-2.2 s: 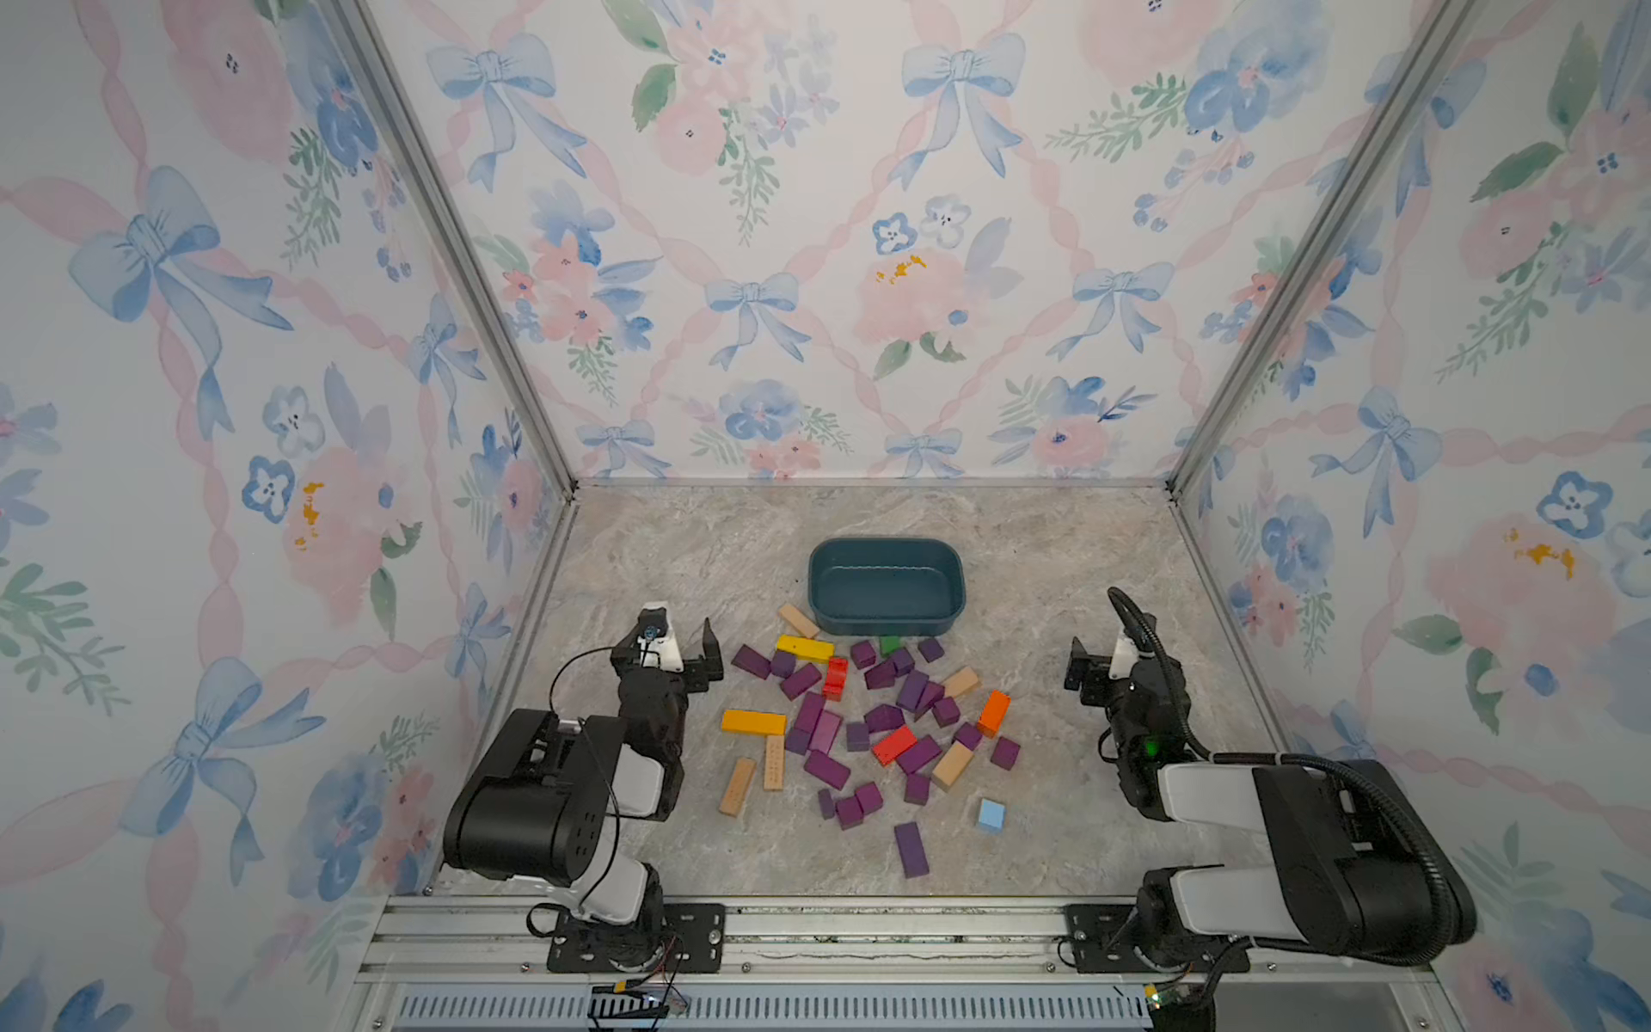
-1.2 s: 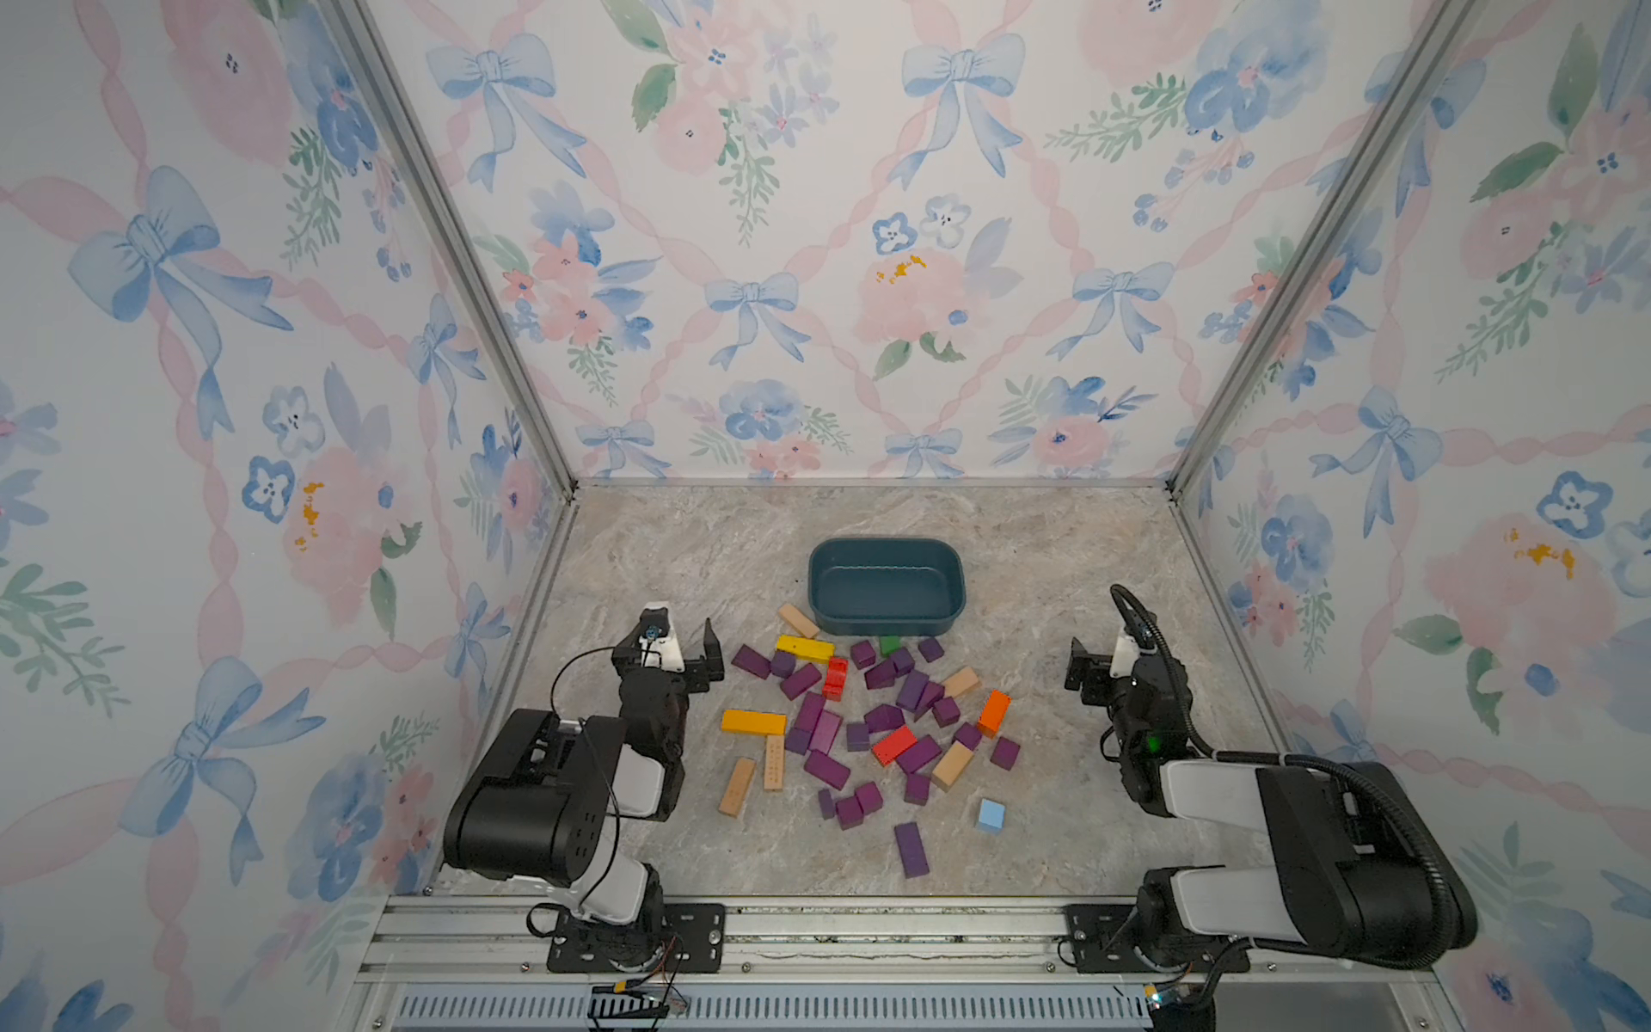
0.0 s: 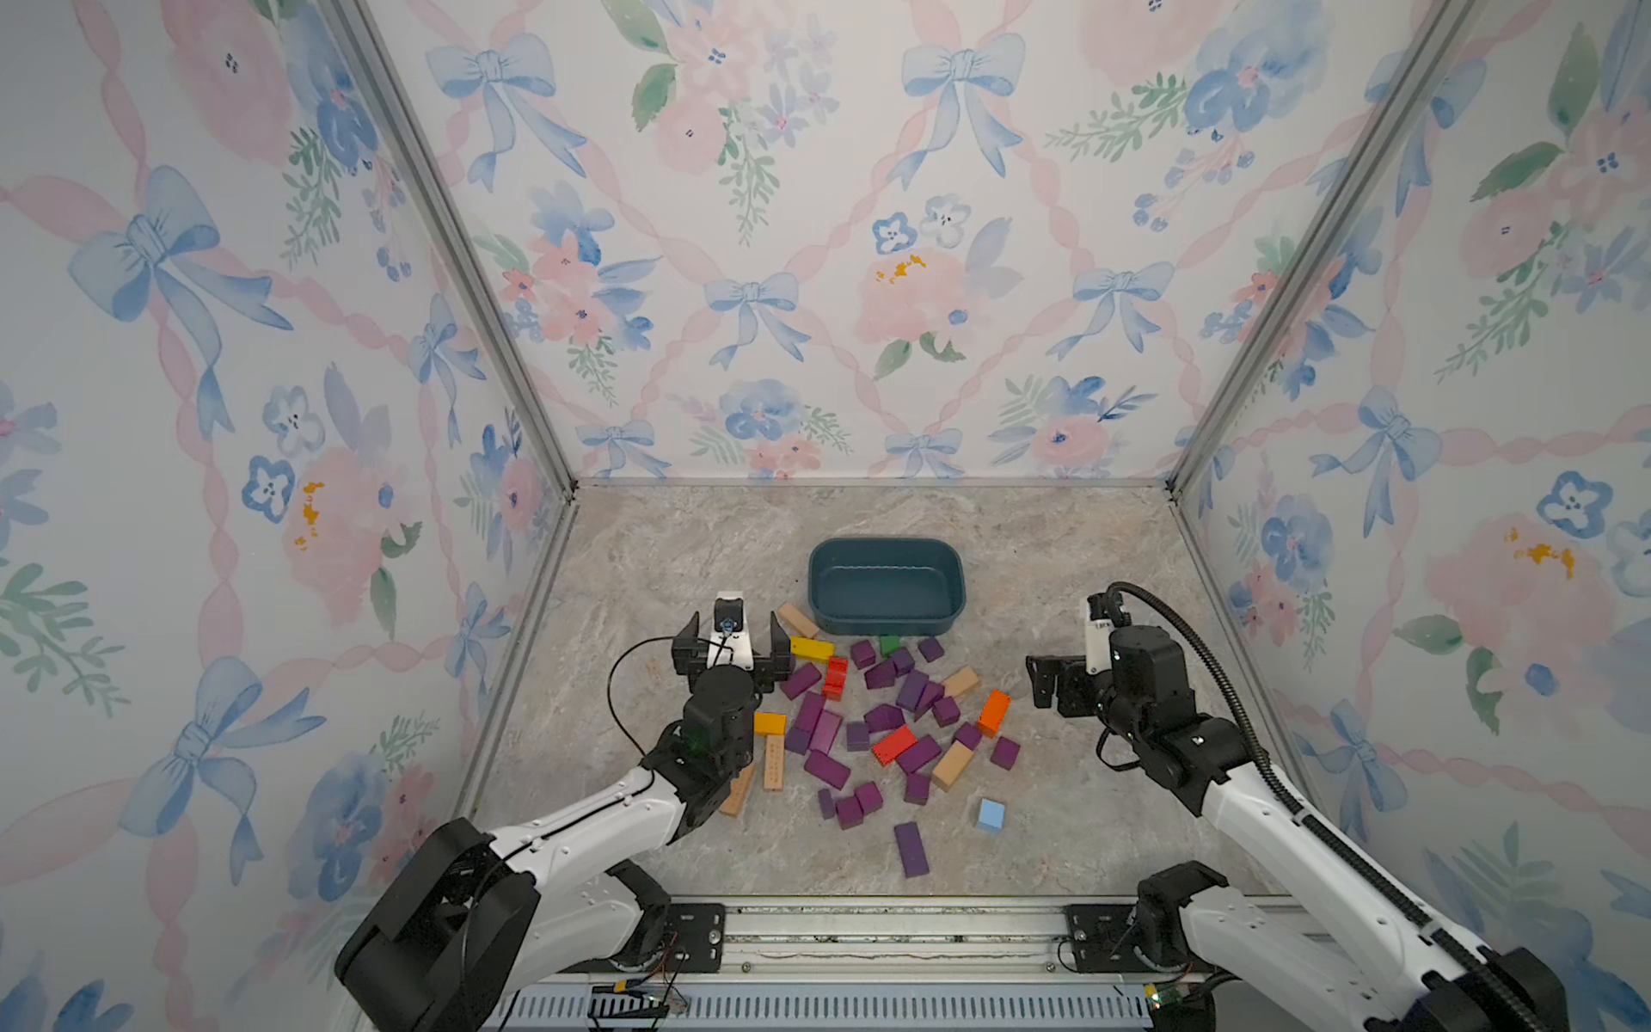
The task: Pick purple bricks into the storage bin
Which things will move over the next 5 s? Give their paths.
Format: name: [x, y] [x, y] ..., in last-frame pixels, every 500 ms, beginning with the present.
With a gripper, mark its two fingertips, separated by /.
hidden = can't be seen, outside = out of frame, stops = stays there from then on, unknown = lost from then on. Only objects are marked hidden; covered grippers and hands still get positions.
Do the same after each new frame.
purple cube: [1006, 753] [1006, 753] [1006, 753] [1006, 753] [1006, 753] hidden hidden [911, 593] [900, 586] [887, 578] [887, 578]
robot's left gripper: [702, 614]/[773, 616] [753, 647]/[819, 663] [765, 657]/[830, 678] [757, 657]/[823, 676] [750, 659]/[817, 675] [745, 659]/[813, 674] [734, 660]/[803, 672] [733, 662]/[801, 673] [733, 665]/[801, 677] [749, 626]/[813, 633] [763, 649]/[804, 657]
robot's right gripper: [1029, 661]/[1096, 658] [1005, 723]/[1063, 718] [1000, 743]/[1044, 749] [995, 749]/[1030, 757] [992, 754]/[1020, 760] [994, 747]/[1014, 750] [975, 671]/[995, 673] [918, 566]/[935, 570] [915, 562]/[954, 566] [988, 635]/[1038, 635] [1015, 677]/[1069, 676]

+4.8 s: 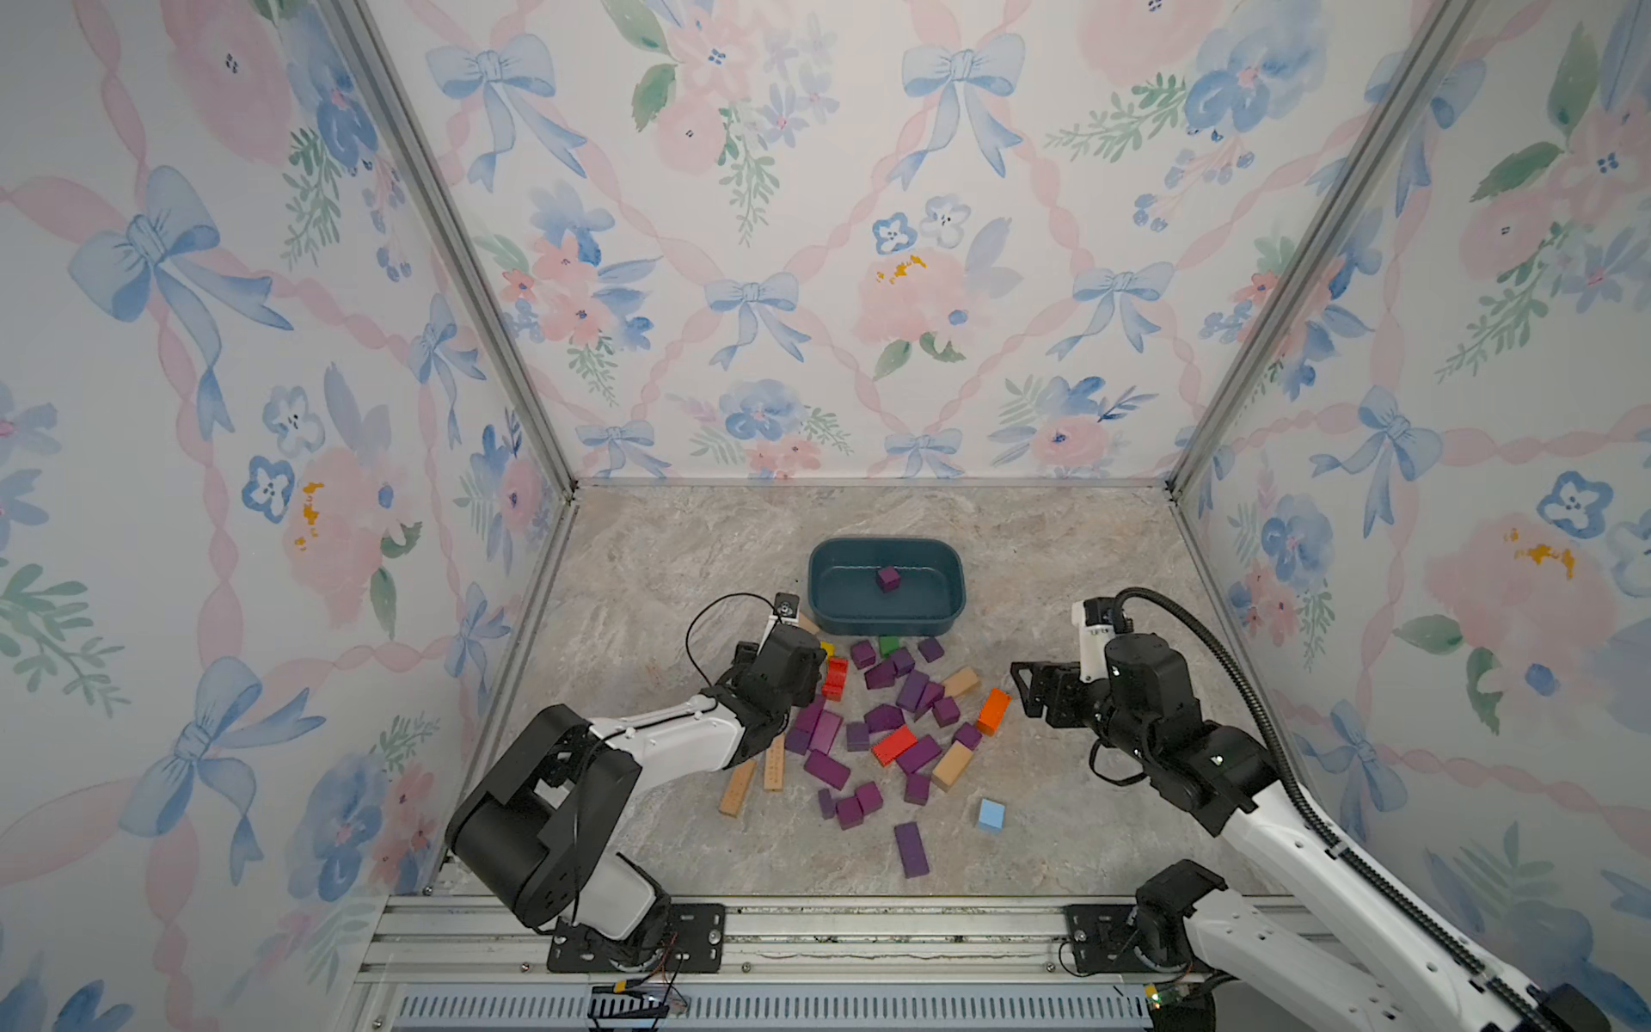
robot's left gripper: [758, 649]/[804, 657] [769, 649]/[802, 655] [772, 649]/[797, 654] [771, 650]/[796, 655] [775, 655]/[793, 659] [783, 641]/[802, 645] [841, 568]/[860, 571] [833, 550]/[887, 562] [845, 594]/[904, 623] [788, 646]/[851, 676] [772, 681]/[833, 718]
robot's right gripper: [1015, 667]/[1069, 667] [1014, 688]/[1068, 686] [1012, 690]/[1066, 688] [1016, 690]/[1069, 691] [1016, 691]/[1069, 692] [1016, 697]/[1070, 700] [1014, 698]/[1066, 704] [1017, 710]/[1073, 714] [1009, 729]/[1066, 725] [957, 727]/[1009, 716] [924, 709]/[967, 700]

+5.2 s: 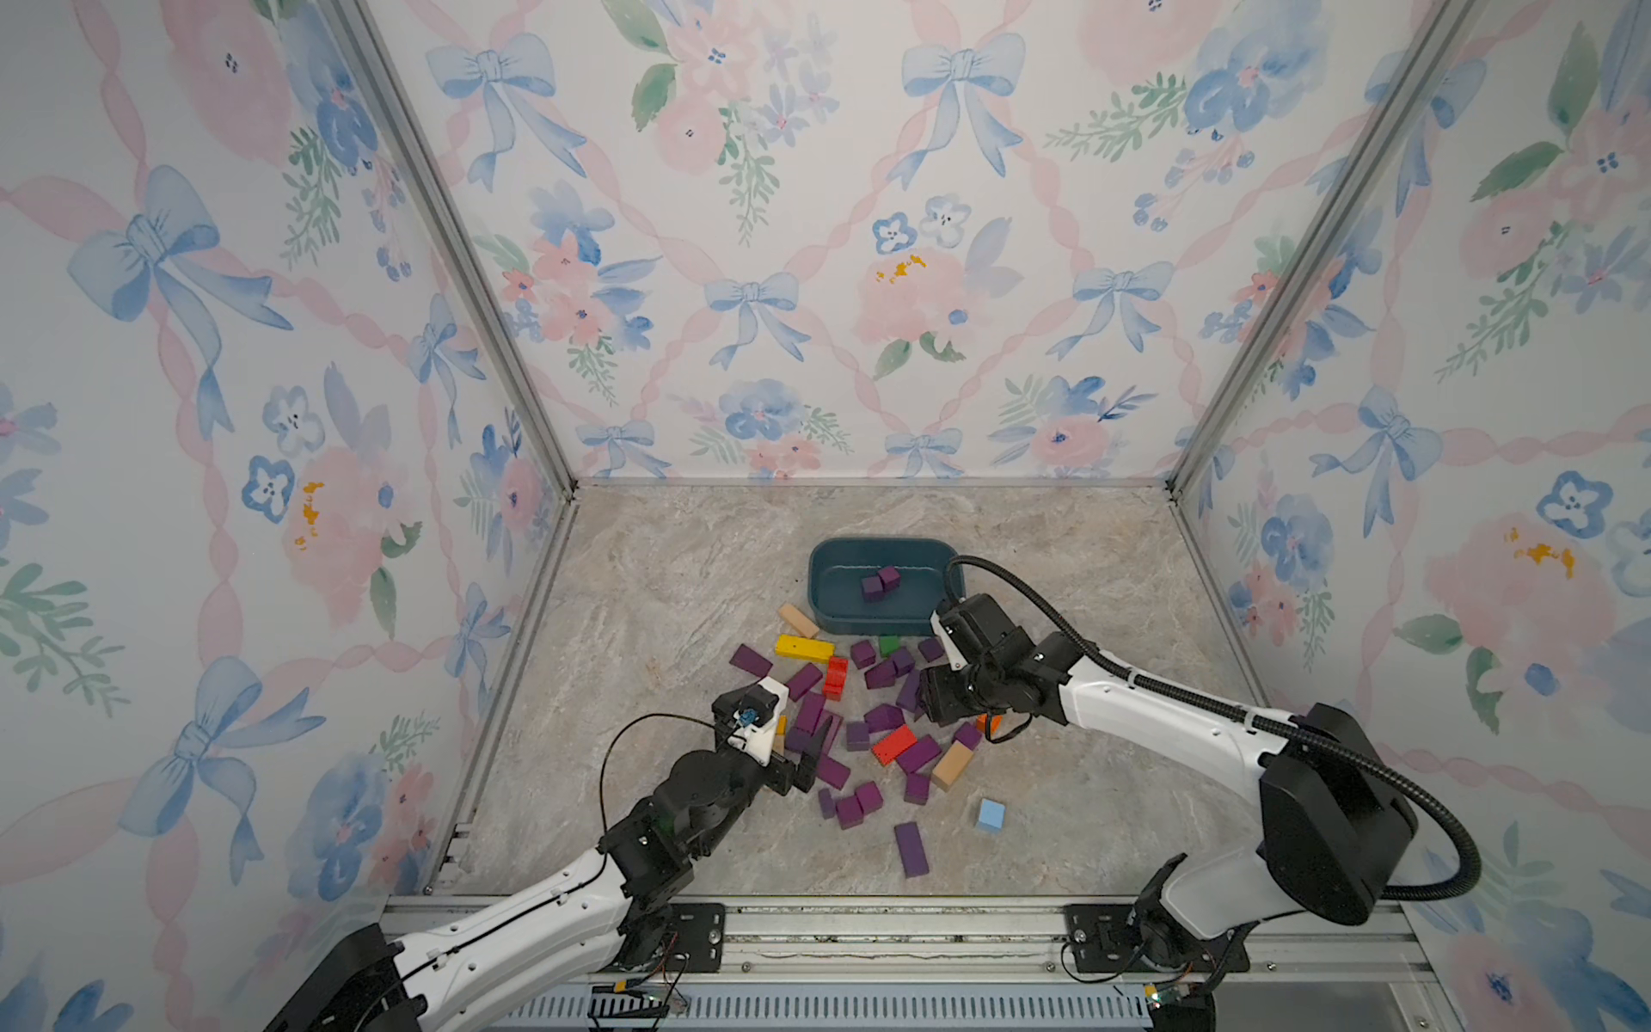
robot's left gripper: [769, 681]/[830, 719] [775, 683]/[834, 723] [772, 680]/[833, 719] [768, 681]/[830, 718] [769, 681]/[830, 718] [771, 682]/[832, 720] [746, 679]/[811, 704] [689, 649]/[756, 637] [704, 657]/[763, 636] [732, 652]/[767, 634] [731, 665]/[763, 644]
robot's right gripper: [918, 699]/[957, 692] [928, 708]/[962, 702] [934, 710]/[960, 705] [939, 711]/[957, 707] [941, 691]/[960, 688] [917, 594]/[935, 593] [914, 581]/[955, 582] [968, 630]/[1022, 626] [985, 690]/[1045, 679] [993, 717]/[1051, 705] [1005, 715]/[1064, 707]

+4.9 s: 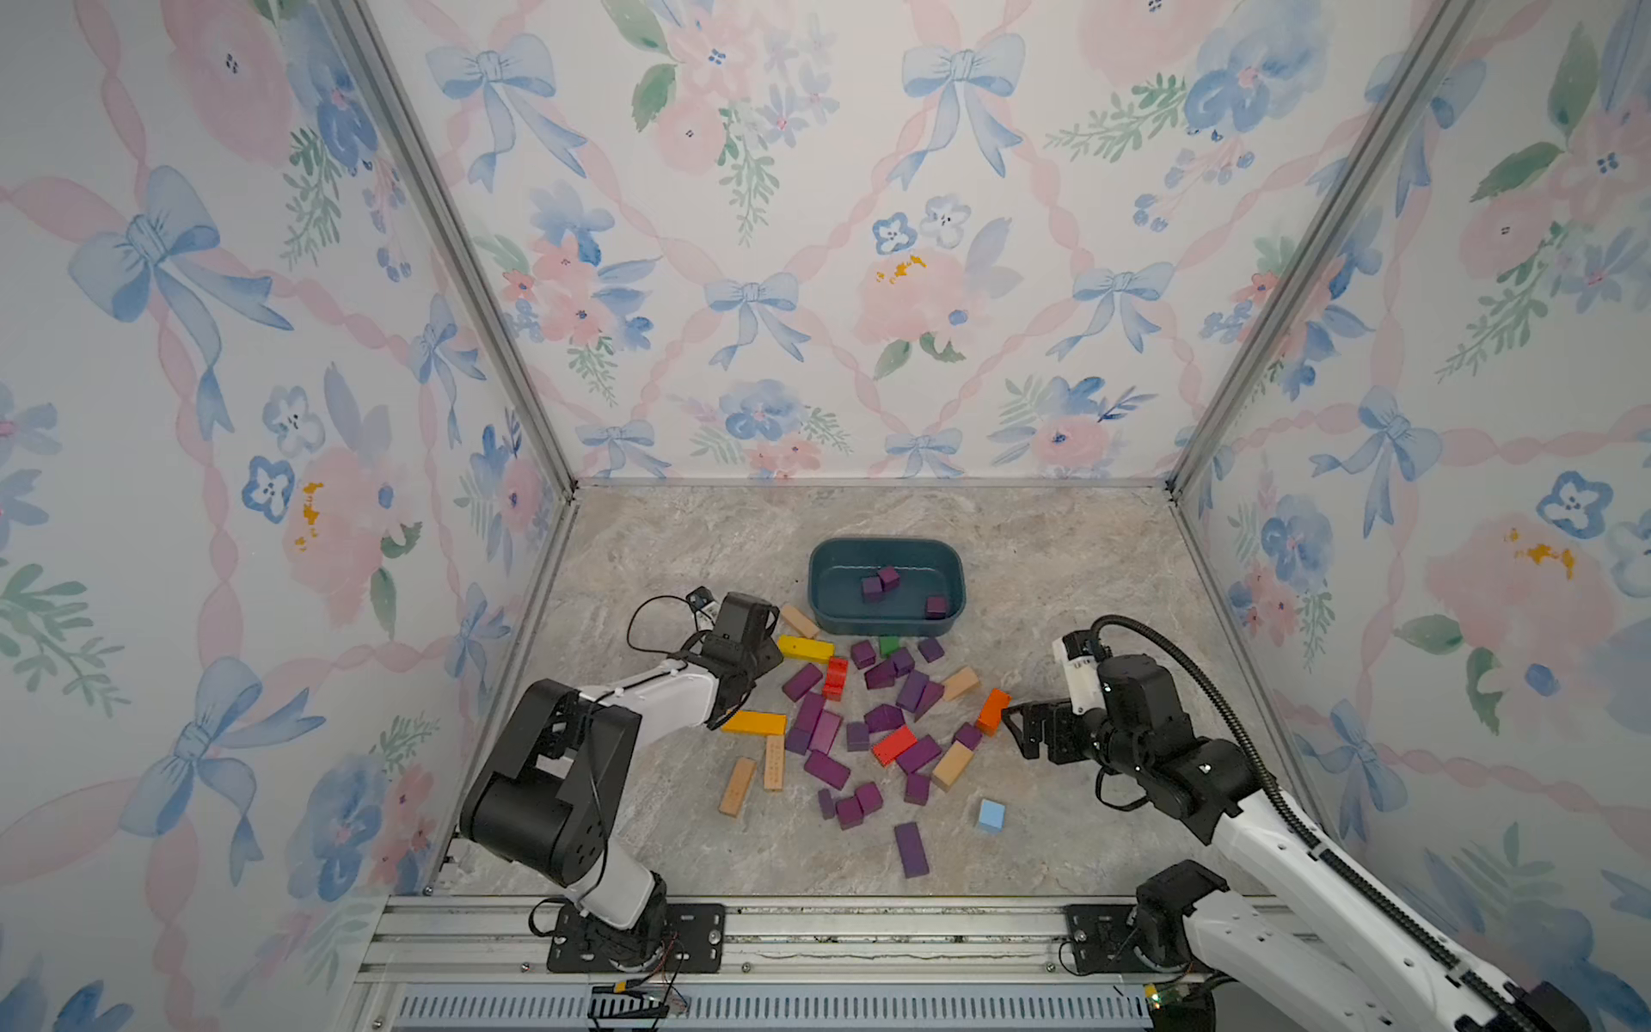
robot's left gripper: [732, 663]/[764, 642] [729, 659]/[756, 640] [732, 643]/[749, 633] [733, 636]/[750, 629] [795, 560]/[815, 556] [830, 545]/[849, 544] [807, 544]/[861, 544] [776, 584]/[839, 591] [779, 652]/[842, 678] [782, 674]/[841, 710] [782, 676]/[840, 712]
robot's right gripper: [1005, 714]/[1064, 706] [1006, 716]/[1064, 709] [1016, 711]/[1075, 711] [1000, 711]/[1051, 709] [1001, 709]/[1050, 710] [1003, 711]/[1054, 714] [1001, 716]/[1054, 722] [962, 698]/[1017, 694] [917, 680]/[966, 674] [935, 715]/[979, 708] [938, 731]/[979, 728]

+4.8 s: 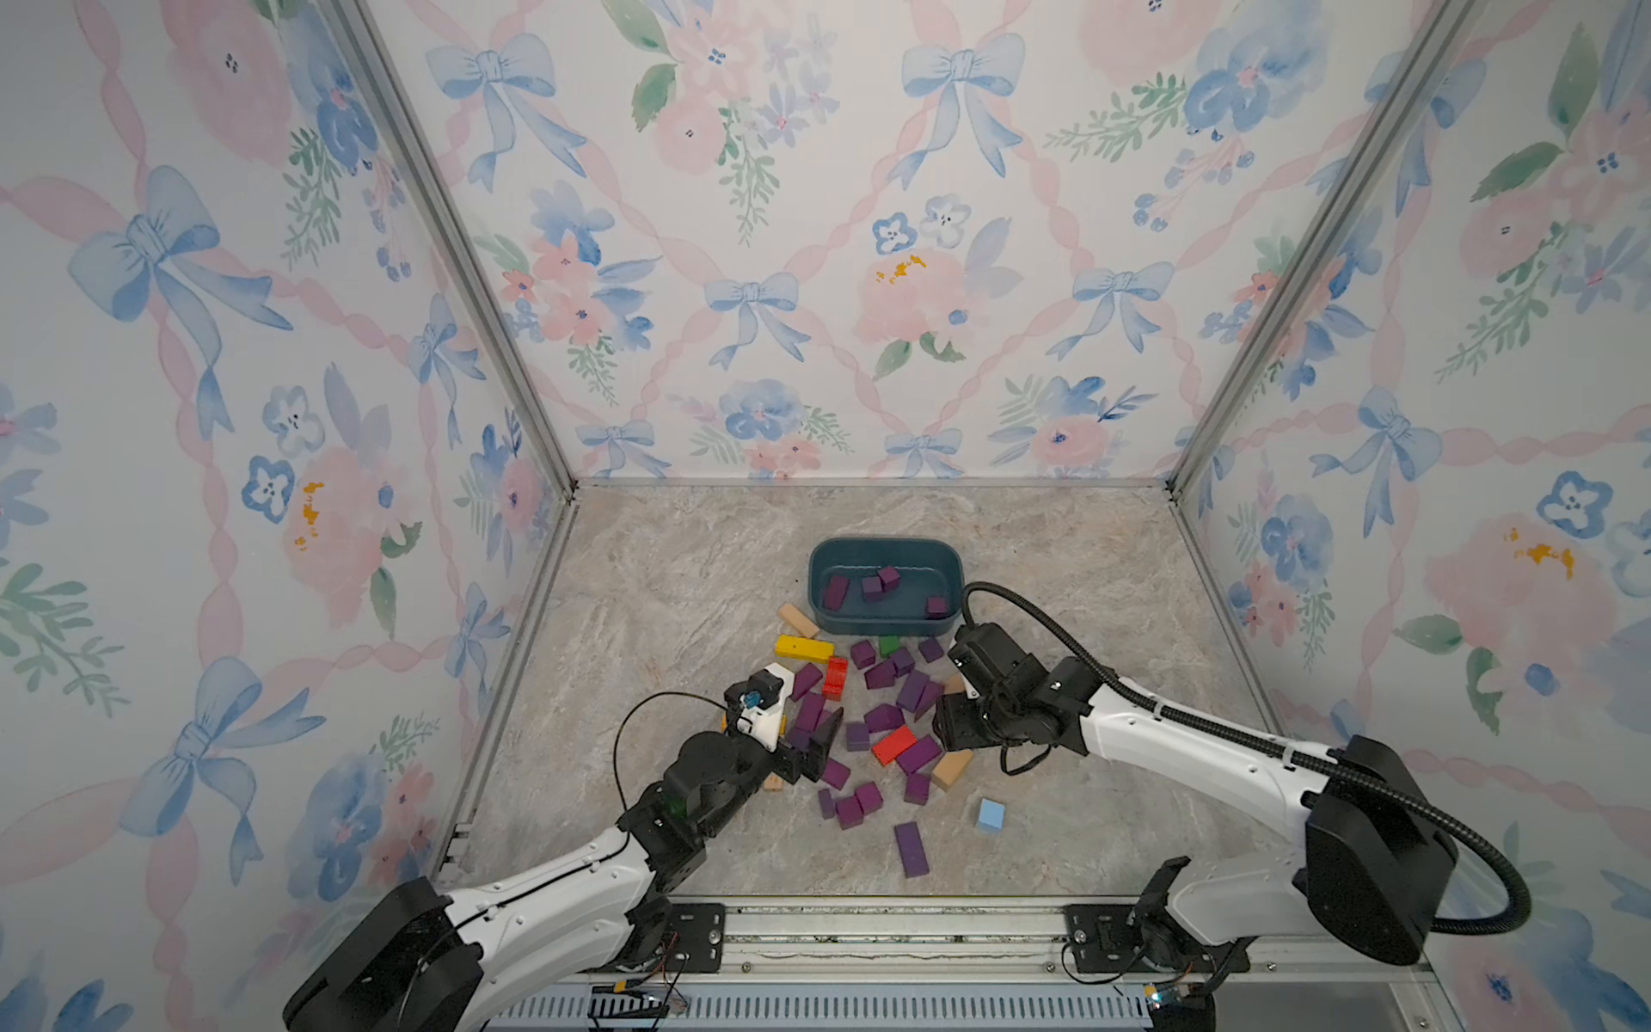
robot's right gripper: [936, 728]/[977, 723] [943, 738]/[984, 740] [943, 734]/[977, 739] [946, 732]/[978, 738] [944, 731]/[976, 736] [941, 719]/[962, 721] [944, 715]/[963, 716] [914, 609]/[932, 610] [905, 584]/[946, 590] [946, 579]/[1000, 579] [991, 659]/[1055, 653]

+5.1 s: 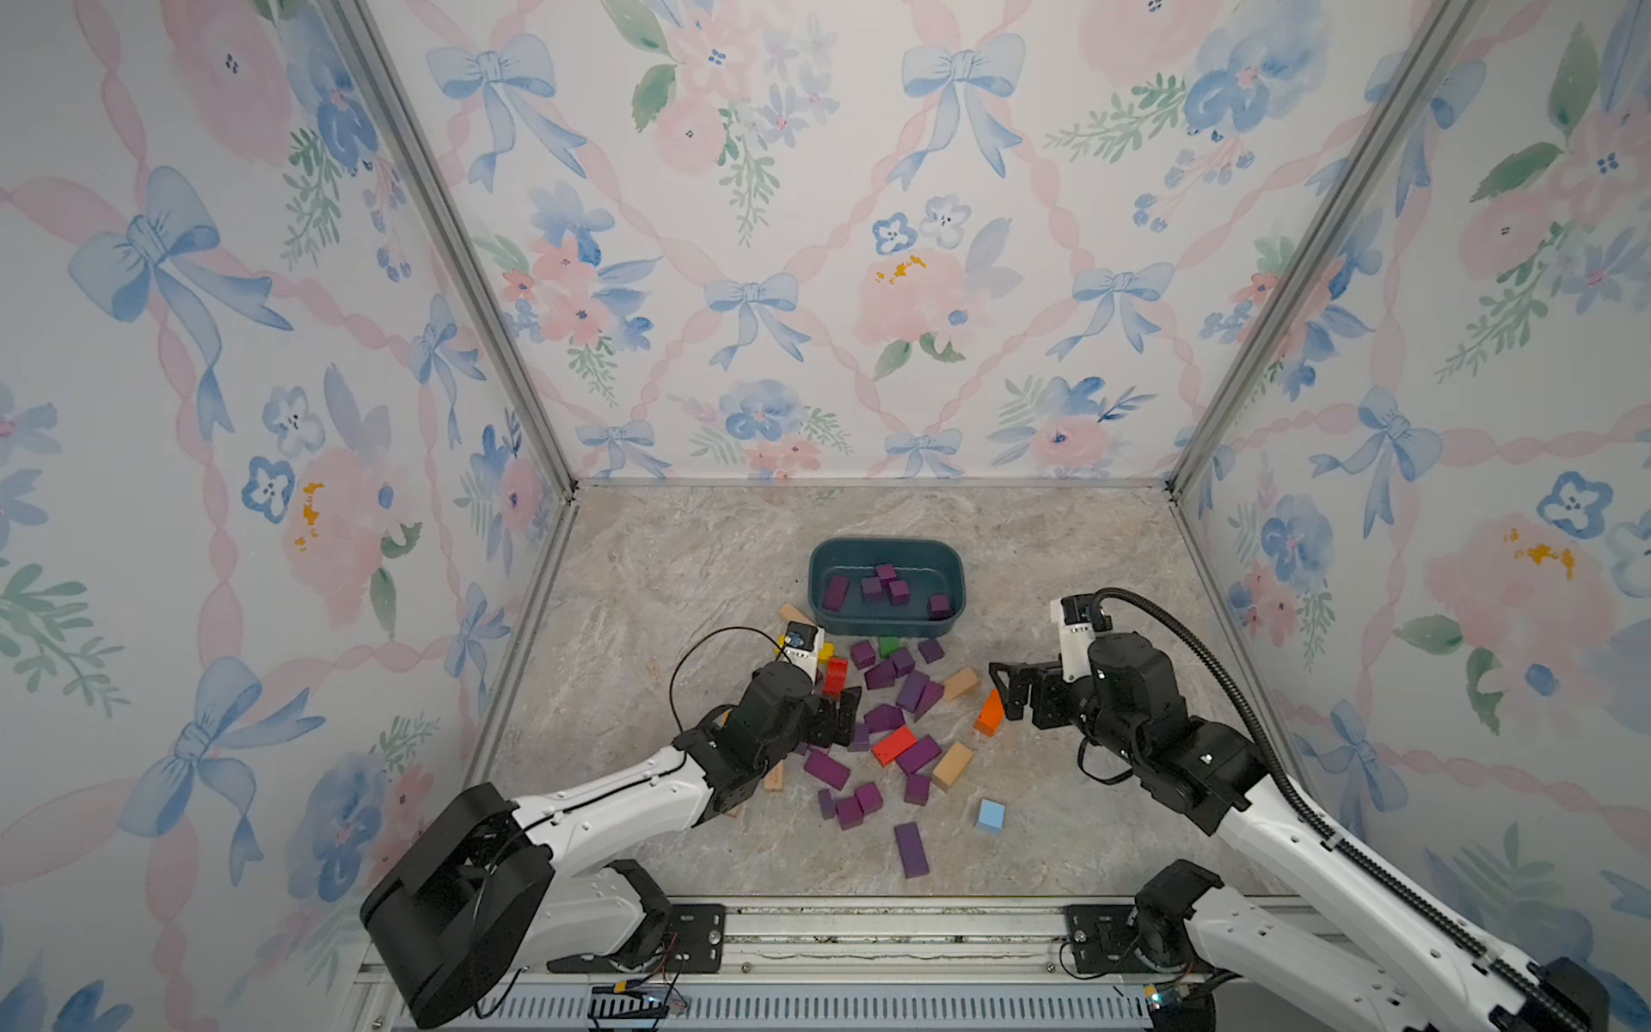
robot's left gripper: [798, 676]/[859, 692] [821, 709]/[878, 718] [846, 729]/[885, 737] [844, 720]/[877, 727] [847, 725]/[875, 733] [854, 716]/[874, 722] [867, 633]/[887, 638] [859, 549]/[878, 552] [854, 532]/[872, 534] [847, 549]/[869, 552] [839, 539]/[891, 547]
robot's right gripper: [992, 667]/[1056, 659] [993, 701]/[1051, 683] [995, 717]/[1051, 699] [1001, 713]/[1059, 698] [1008, 709]/[1067, 696] [1005, 715]/[1062, 701] [981, 730]/[1027, 708] [984, 724]/[1033, 708] [994, 703]/[1046, 693] [989, 706]/[1040, 697] [987, 687]/[1038, 684]

